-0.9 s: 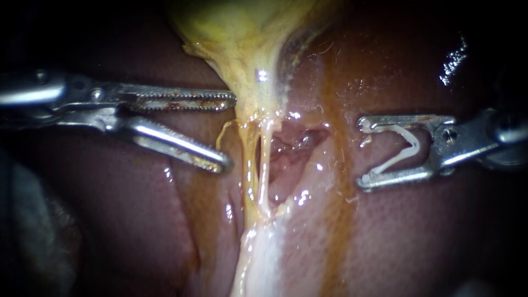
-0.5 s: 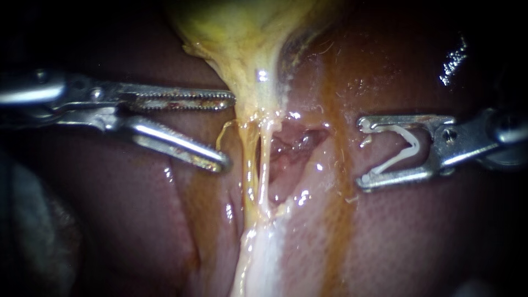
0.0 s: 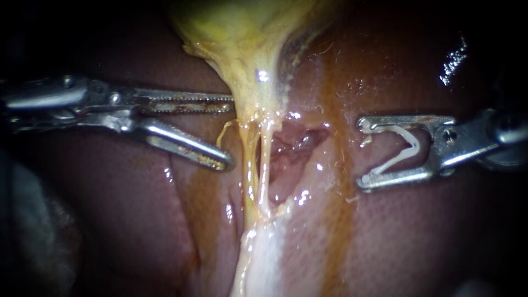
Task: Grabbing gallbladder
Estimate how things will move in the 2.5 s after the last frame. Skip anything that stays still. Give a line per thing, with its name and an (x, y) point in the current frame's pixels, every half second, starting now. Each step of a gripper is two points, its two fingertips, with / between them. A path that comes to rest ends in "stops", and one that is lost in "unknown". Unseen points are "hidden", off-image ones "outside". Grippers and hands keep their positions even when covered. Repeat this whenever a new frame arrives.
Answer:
left gripper: (239, 103)/(231, 163) (248, 110)/(248, 163) (248, 109)/(252, 145) (249, 114)/(254, 133) (238, 117)/(241, 127) (223, 116)/(224, 123)

